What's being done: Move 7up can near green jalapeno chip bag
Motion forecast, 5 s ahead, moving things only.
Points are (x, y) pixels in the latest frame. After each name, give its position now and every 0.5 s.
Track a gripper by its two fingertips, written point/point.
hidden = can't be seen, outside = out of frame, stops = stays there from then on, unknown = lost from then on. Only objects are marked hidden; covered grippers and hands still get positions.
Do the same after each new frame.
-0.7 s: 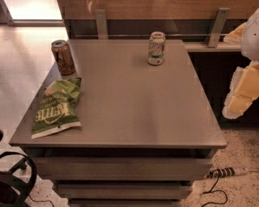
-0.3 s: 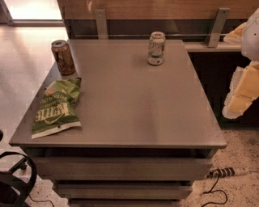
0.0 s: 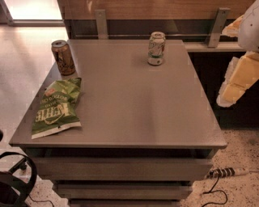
robot gripper with yellow fingers: (223, 103)/(224, 32) (210, 86)/(221, 25) (196, 75)/(214, 25) (186, 70)/(208, 27) (182, 69)/(204, 27) (175, 59)/(198, 25) (169, 49)/(193, 23) (162, 48)/(186, 27) (155, 48)/(179, 29) (148, 49)/(172, 30) (145, 49)/(163, 34)

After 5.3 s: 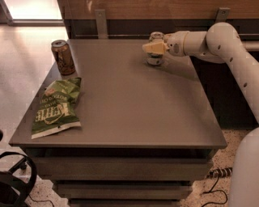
7up can: (156, 49) (155, 49) (153, 49) (158, 43) (164, 40) (164, 46) (157, 57) (147, 68) (135, 78) (127, 90) (125, 96)
robot gripper with yellow fingers: (144, 48)/(155, 38) (144, 47)/(149, 41) (144, 47)/(147, 41) (148, 41)/(152, 35) (154, 38)/(158, 31) (153, 44)/(157, 36) (144, 56)/(149, 46) (133, 68)/(138, 57) (121, 80)/(125, 67) (114, 94)/(117, 79) (113, 100)/(115, 85)

